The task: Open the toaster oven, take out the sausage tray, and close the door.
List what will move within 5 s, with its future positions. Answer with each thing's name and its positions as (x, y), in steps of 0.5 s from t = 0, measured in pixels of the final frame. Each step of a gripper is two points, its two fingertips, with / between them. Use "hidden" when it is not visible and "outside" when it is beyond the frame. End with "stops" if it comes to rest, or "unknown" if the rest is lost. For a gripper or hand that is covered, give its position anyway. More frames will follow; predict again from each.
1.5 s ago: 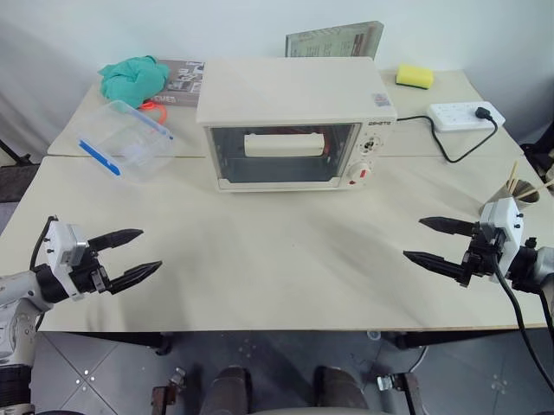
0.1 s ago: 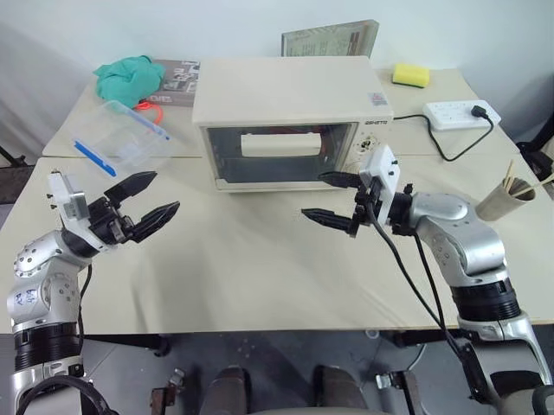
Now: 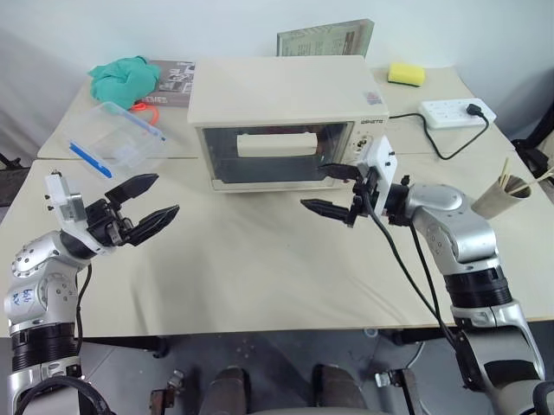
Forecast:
white toaster oven: (287, 122) (280, 122) (272, 121) (267, 121) (271, 121) (275, 121) (275, 120) (286, 121) (284, 122) (291, 123) (293, 125)
glass oven door with white handle: (275, 156) (269, 156) (263, 156) (259, 163) (262, 181) (265, 200) (268, 208) (278, 210) (281, 215) (287, 219) (286, 221)
metal baking tray: (268, 140) (263, 140) (257, 140) (253, 140) (256, 140) (259, 140) (260, 140) (269, 141) (267, 142) (274, 144) (275, 150)
red sausage: (286, 130) (280, 130) (274, 130) (270, 131) (274, 131) (278, 131) (279, 132) (289, 133) (286, 133) (293, 135) (296, 145)
red sausage: hidden hidden hidden hidden hidden (280, 139) (279, 140) (289, 141) (286, 141) (292, 142) (296, 150)
red sausage: (317, 140) (311, 139) (304, 138) (300, 137) (303, 137) (305, 137) (306, 137) (316, 139) (314, 138) (320, 139) (323, 145)
left gripper: (159, 176)/(180, 206) (158, 175)/(179, 206) (157, 175)/(177, 206) (160, 176)/(179, 205) (177, 181)/(189, 201) (195, 186)/(200, 196) (219, 187)/(222, 192) (233, 197)/(235, 201) (238, 196)/(240, 199) (241, 197)/(243, 201) (246, 199)/(247, 203)
right gripper: (317, 168)/(299, 201) (304, 158)/(288, 188) (292, 148)/(276, 176) (285, 152)/(271, 179) (291, 184)/(279, 214) (296, 215)/(287, 250) (306, 230)/(295, 270) (317, 232)/(308, 272) (318, 238)/(307, 274) (325, 243)/(314, 275) (327, 246)/(314, 279)

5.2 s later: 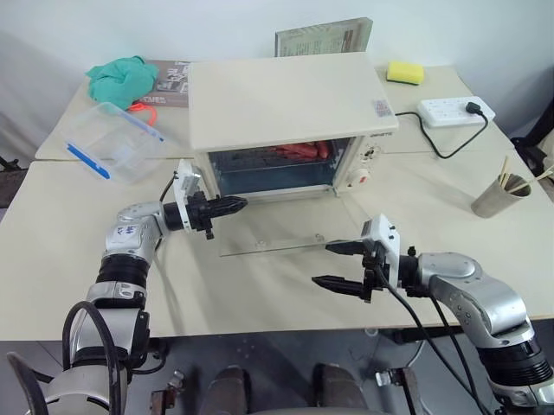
white toaster oven: (290, 125) (288, 126) (285, 126) (285, 126) (289, 125) (293, 124) (292, 123) (290, 123) (284, 123) (274, 123) (266, 123)
metal baking tray: (274, 150) (271, 148) (268, 146) (267, 145) (271, 144) (274, 144) (273, 144) (271, 144) (267, 144) (258, 144) (252, 144)
red sausage: (294, 144) (291, 141) (288, 137) (287, 137) (291, 135) (294, 133) (292, 133) (291, 133) (286, 133) (277, 132) (271, 132)
red sausage: (293, 150) (290, 147) (287, 145) (287, 144) (290, 142) (293, 140) (292, 140) (291, 140) (286, 140) (277, 139) (271, 139)
red sausage: (321, 145) (318, 143) (316, 141) (315, 141) (318, 139) (321, 137) (319, 136) (318, 136) (313, 135) (305, 134) (299, 134)
left gripper: (246, 200)/(248, 203) (245, 197)/(247, 200) (245, 193)/(247, 197) (244, 192)/(246, 196) (245, 191)/(246, 195) (244, 191)/(246, 195) (246, 201)/(247, 205) (246, 215)/(248, 219) (242, 220)/(244, 223) (232, 217)/(235, 223) (208, 203)/(220, 223)
right gripper: (325, 246)/(311, 278) (321, 246)/(307, 274) (318, 246)/(303, 269) (317, 244)/(305, 270) (324, 243)/(312, 267) (342, 240)/(329, 262) (371, 240)/(363, 271) (351, 202)/(341, 239) (312, 171)/(299, 199) (285, 167)/(274, 183) (271, 165)/(258, 188)

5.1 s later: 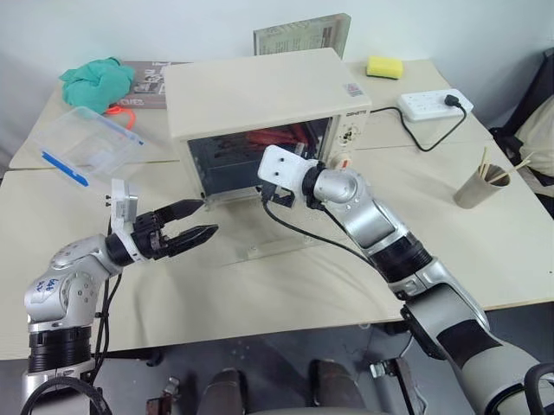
white toaster oven: (266, 123) (261, 124) (258, 124) (255, 124) (252, 124) (250, 124) (250, 124) (253, 124) (255, 124) (261, 124) (267, 124)
metal baking tray: (252, 144) (248, 145) (246, 146) (244, 147) (245, 154) (249, 168) (254, 179) (259, 194) (262, 199) (261, 208) (259, 219)
red sausage: (271, 132) (267, 132) (265, 132) (263, 133) (261, 143) (265, 158) (270, 170) (274, 185) (277, 190) (278, 197) (278, 205)
red sausage: (271, 139) (268, 139) (265, 139) (264, 140) (265, 151) (269, 167) (274, 179) (278, 195) (281, 200) (283, 208) (285, 217)
red sausage: (299, 134) (296, 135) (294, 135) (292, 135) (292, 143) (296, 155) (302, 167) (307, 181) (310, 186) (311, 191) (311, 195)
left gripper: (205, 201)/(219, 227) (195, 207)/(210, 229) (191, 206)/(208, 230) (189, 206)/(206, 230) (185, 207)/(201, 231) (161, 205)/(179, 228) (150, 204)/(170, 226) (155, 206)/(172, 226) (156, 207)/(173, 227) (175, 213)/(186, 227) (197, 221)/(201, 227)
right gripper: (267, 162)/(256, 188) (253, 164)/(250, 183) (251, 158)/(250, 170) (250, 154)/(250, 158) (251, 166)/(251, 169) (256, 184)/(257, 187) (260, 198)/(261, 201) (263, 215)/(264, 219) (265, 220)/(266, 224) (269, 229)/(270, 233) (274, 240)/(274, 244)

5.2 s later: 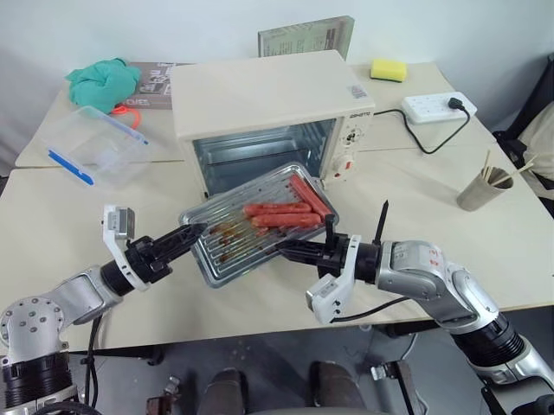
metal baking tray: (259, 224) (266, 213) (266, 215) (268, 212) (268, 223) (264, 229) (259, 235) (224, 248) (182, 262) (128, 259) (92, 265)
red sausage: (278, 208) (284, 200) (285, 201) (287, 202) (287, 213) (283, 219) (278, 226) (246, 234) (205, 243) (156, 234) (118, 240)
red sausage: (286, 220) (291, 212) (292, 213) (294, 216) (293, 228) (289, 234) (287, 240) (255, 248) (215, 256) (167, 246) (132, 248)
red sausage: (311, 197) (317, 193) (319, 195) (321, 195) (319, 207) (315, 213) (310, 220) (278, 225) (240, 229) (190, 214) (148, 212)
left gripper: (206, 224)/(208, 227) (207, 210)/(206, 220) (217, 215)/(210, 227) (219, 226)/(217, 229) (222, 233)/(220, 237) (220, 238)/(218, 241) (219, 244)/(217, 247) (185, 262)/(183, 265) (140, 282)/(139, 285) (89, 290)/(89, 293) (63, 302)/(65, 305)
right gripper: (275, 245)/(276, 248) (277, 234)/(278, 237) (278, 235)/(279, 239) (279, 238)/(280, 243) (278, 246)/(279, 249) (274, 240)/(278, 258) (271, 233)/(279, 269) (297, 219)/(302, 254) (329, 205)/(330, 230) (353, 210)/(353, 213) (351, 230)/(351, 233)

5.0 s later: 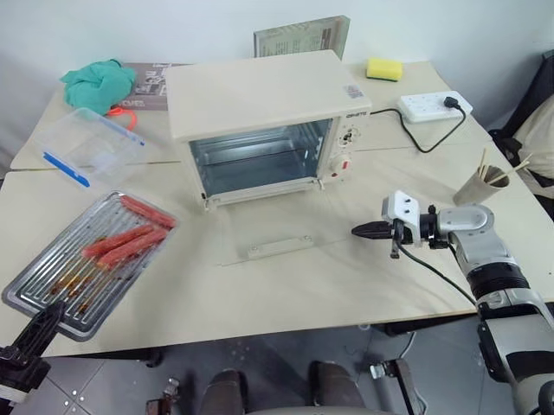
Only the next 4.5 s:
white toaster oven: (267, 124) (272, 124) (268, 124) (273, 124) (271, 123) (268, 123) (290, 123) (302, 124) (288, 124) (275, 124)
glass oven door with white handle: (274, 225) (278, 223) (273, 189) (267, 161) (266, 160) (264, 159) (282, 157) (293, 158) (281, 159) (269, 160)
metal baking tray: (92, 265) (87, 247) (104, 237) (121, 245) (176, 265) (256, 278) (286, 265) (291, 261) (284, 263) (277, 264)
red sausage: (118, 240) (113, 230) (125, 219) (142, 227) (196, 253) (276, 282) (305, 259) (306, 254) (299, 256) (292, 257)
red sausage: (132, 248) (126, 233) (137, 222) (155, 231) (208, 262) (282, 299) (306, 279) (309, 276) (302, 277) (295, 277)
red sausage: (148, 212) (128, 195) (138, 188) (158, 198) (223, 230) (315, 268) (339, 265) (338, 261) (331, 261) (324, 261)
left gripper: (63, 302)/(65, 305) (68, 287)/(70, 290) (86, 275)/(88, 278) (101, 281)/(103, 284) (142, 291)/(143, 294) (202, 286)/(201, 290) (238, 264)/(237, 267) (254, 252)/(241, 258) (215, 242)/(215, 251) (176, 232)/(189, 243)
right gripper: (351, 230)/(351, 233) (333, 232)/(333, 235) (332, 183)/(332, 186) (326, 144)/(326, 148) (336, 170)/(336, 173) (355, 227)/(355, 230) (378, 224)/(379, 251) (380, 217)/(378, 253) (386, 215)/(385, 251) (391, 213)/(391, 249)

